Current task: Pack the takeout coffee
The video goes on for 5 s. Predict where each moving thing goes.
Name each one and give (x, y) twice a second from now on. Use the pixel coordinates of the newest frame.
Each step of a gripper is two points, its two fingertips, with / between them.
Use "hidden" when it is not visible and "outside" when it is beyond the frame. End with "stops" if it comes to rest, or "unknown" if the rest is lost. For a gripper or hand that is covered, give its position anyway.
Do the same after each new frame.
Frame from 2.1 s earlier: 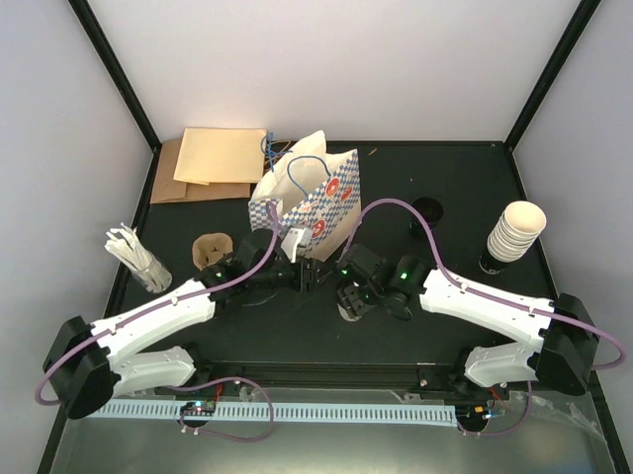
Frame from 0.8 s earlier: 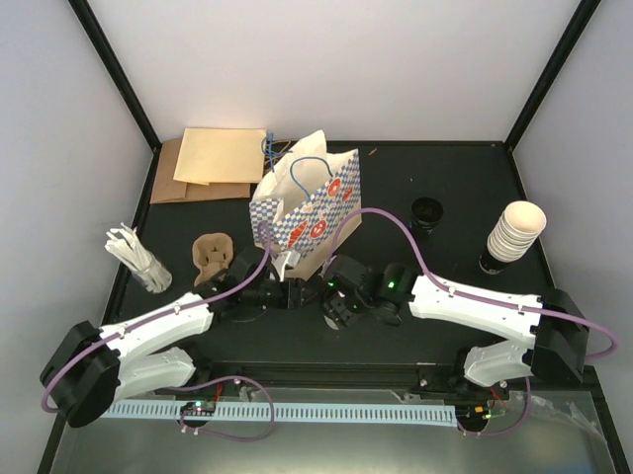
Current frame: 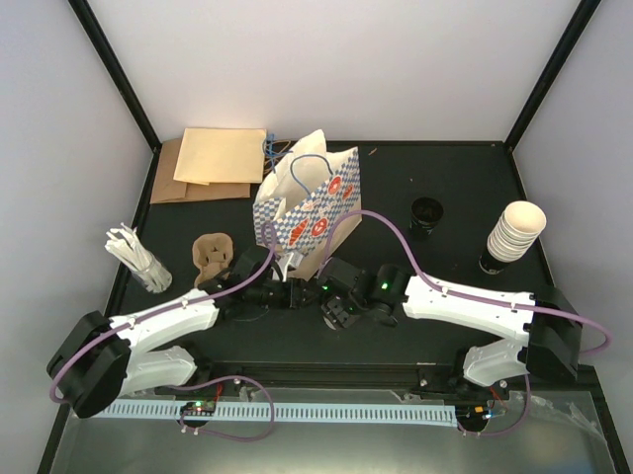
robot's left gripper: (312, 297)/(320, 296) (316, 299)/(323, 297) (304, 299)/(317, 297) (304, 302)/(320, 300) (310, 301)/(323, 300) (306, 301)/(324, 299) (297, 286)/(316, 285) (284, 279)/(304, 278) stops
robot's right gripper: (328, 315)/(349, 297) (328, 315)/(350, 297) (325, 316)/(345, 298) (321, 318)/(341, 299) (315, 322)/(343, 294) (328, 294)/(362, 272) (329, 297)/(364, 278) (317, 314)/(353, 296) (320, 316)/(350, 299) (317, 315)/(346, 298) (318, 315)/(343, 299)

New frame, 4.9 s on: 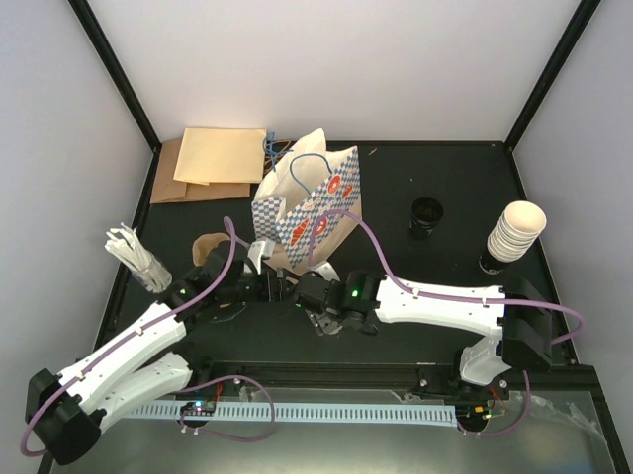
white coffee cup with black lid: (331, 315) (319, 325) (313, 326) (313, 325) (314, 324) (314, 324) (322, 313) (331, 301) (345, 295) (357, 286) (366, 268)
robot's left gripper: (282, 282)/(302, 281) (281, 287)/(300, 286) (286, 309)/(298, 308) (288, 314)/(297, 313) (290, 313)/(298, 311) (292, 312)/(299, 310) (285, 301)/(296, 299) (275, 282)/(288, 283) (268, 278)/(283, 280) (244, 233)/(265, 233) (246, 173)/(274, 176)
robot's right gripper: (318, 315)/(344, 299) (316, 329)/(333, 305) (309, 329)/(325, 305) (308, 329)/(323, 305) (309, 329)/(324, 305) (310, 329)/(325, 305) (307, 326)/(323, 302) (317, 311)/(336, 290) (339, 291)/(361, 275) (351, 282)/(374, 267) (364, 257)/(390, 244)

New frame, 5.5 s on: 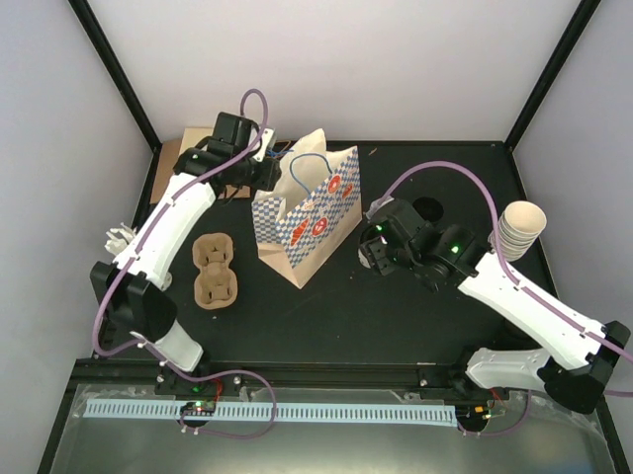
blue checkered paper bag: (308, 207) (302, 204) (305, 209) (316, 233) (325, 246) (329, 247) (333, 248) (336, 249) (328, 250) (328, 259) (328, 258)
white coffee cup with black lid: (374, 250) (384, 234) (399, 210) (402, 186) (344, 216) (346, 228) (348, 241) (349, 255) (336, 279) (329, 290) (332, 279)
brown pulp cup carrier: hidden (294, 215) (295, 220) (316, 247) (331, 263) (333, 264) (336, 265) (337, 266) (327, 274) (327, 279) (325, 279)
robot's left gripper: (261, 170)/(279, 175) (271, 169)/(271, 170) (274, 176)/(275, 176) (288, 194)/(288, 194) (301, 206)/(301, 206) (311, 217)/(311, 217) (318, 218)/(318, 218) (325, 211)/(325, 211) (310, 204)/(311, 204) (314, 214)/(314, 214) (313, 216)/(313, 217)
robot's right gripper: (368, 249)/(395, 236) (378, 238)/(406, 224) (397, 215)/(429, 202) (407, 191)/(442, 176) (346, 225)/(370, 204) (338, 263)/(358, 241) (339, 264)/(360, 244) (348, 261)/(370, 243) (332, 286)/(352, 264) (326, 299)/(344, 276) (328, 280)/(348, 256)

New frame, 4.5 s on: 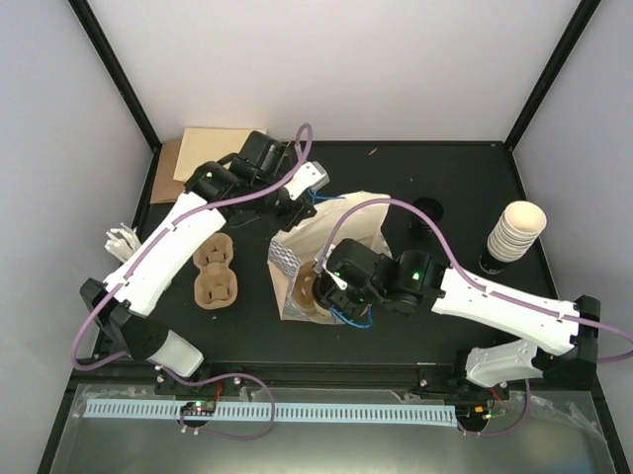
blue checkered paper bag: (328, 259) (328, 258) (325, 259) (320, 265) (319, 265) (324, 275) (324, 289) (324, 296) (328, 299) (332, 302) (333, 304)
white coffee cup with black lid: (328, 291) (332, 280) (331, 271) (330, 259) (324, 276) (321, 288) (315, 301) (317, 308) (318, 309) (318, 309) hidden
brown pulp cup carrier: (327, 279) (325, 279) (322, 274) (315, 272) (316, 265) (322, 264) (326, 275) (327, 281) hidden hidden hidden
robot's left gripper: (314, 213)/(314, 213) (313, 217)/(313, 217) (307, 218)/(307, 218) (300, 221)/(300, 221) (292, 220)/(292, 220) (299, 237)/(299, 237) (301, 237)/(302, 238) (301, 232)/(309, 245) (245, 178)/(276, 199) (258, 196)/(287, 201) (280, 202)/(302, 203)
robot's right gripper: (326, 301)/(344, 277) (328, 281)/(348, 257) (327, 277)/(343, 250) (326, 276)/(336, 247) (325, 297)/(327, 267) (328, 307)/(325, 278) (325, 324)/(319, 297) (326, 330)/(322, 303) (329, 331)/(324, 303) (329, 327)/(326, 300) (336, 326)/(333, 298)

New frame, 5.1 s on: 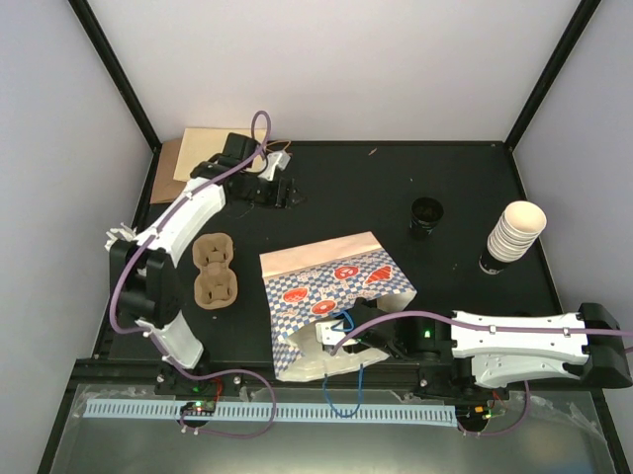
robot's left gripper: (285, 201)/(305, 200) (296, 213)/(312, 211) (297, 237)/(310, 234) (299, 246)/(310, 242) (300, 248)/(311, 245) stops
robot's right gripper: (338, 325)/(335, 297) (329, 324)/(326, 297) (314, 324)/(310, 298) (314, 319)/(310, 293) (313, 321)/(309, 296) (312, 320)/(307, 295) (310, 317)/(306, 292) (310, 313)/(308, 287) (312, 311)/(309, 285) (313, 306)/(309, 281) (309, 305)/(305, 281)

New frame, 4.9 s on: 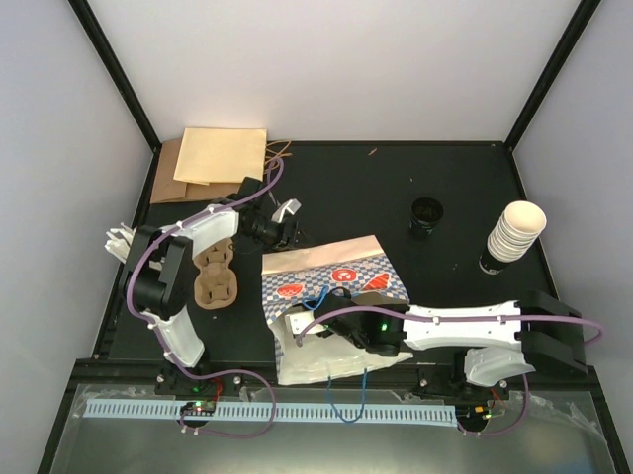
blue checkered paper bag: (333, 309) (325, 290) (319, 270) (315, 241) (316, 238) (315, 239) (317, 243) (320, 247) (320, 248) (322, 253) (334, 293)
white coffee cup with black lid: hidden (302, 281) (302, 270) hidden hidden hidden hidden (298, 263) (299, 263) (300, 267) (311, 301)
brown pulp cup carrier: hidden hidden (320, 265) hidden hidden hidden hidden (321, 268) hidden hidden (335, 307)
robot's left gripper: (304, 250)/(314, 247) (299, 234)/(317, 229) (274, 210)/(299, 205) (233, 181)/(263, 176) (231, 185)/(262, 182) (231, 194)/(261, 191) (231, 196)/(261, 193) (230, 196)/(260, 194) (227, 197)/(258, 196) (214, 204)/(248, 206) (219, 227)/(250, 230)
robot's right gripper: (310, 306)/(306, 281) (308, 302)/(304, 277) (305, 289)/(301, 263) (300, 271)/(298, 245) (300, 268)/(298, 244) (296, 270)/(295, 245) (298, 277)/(297, 241) (305, 280)/(304, 243) (298, 264)/(300, 224) (298, 231)/(310, 186) (338, 195)/(376, 165)

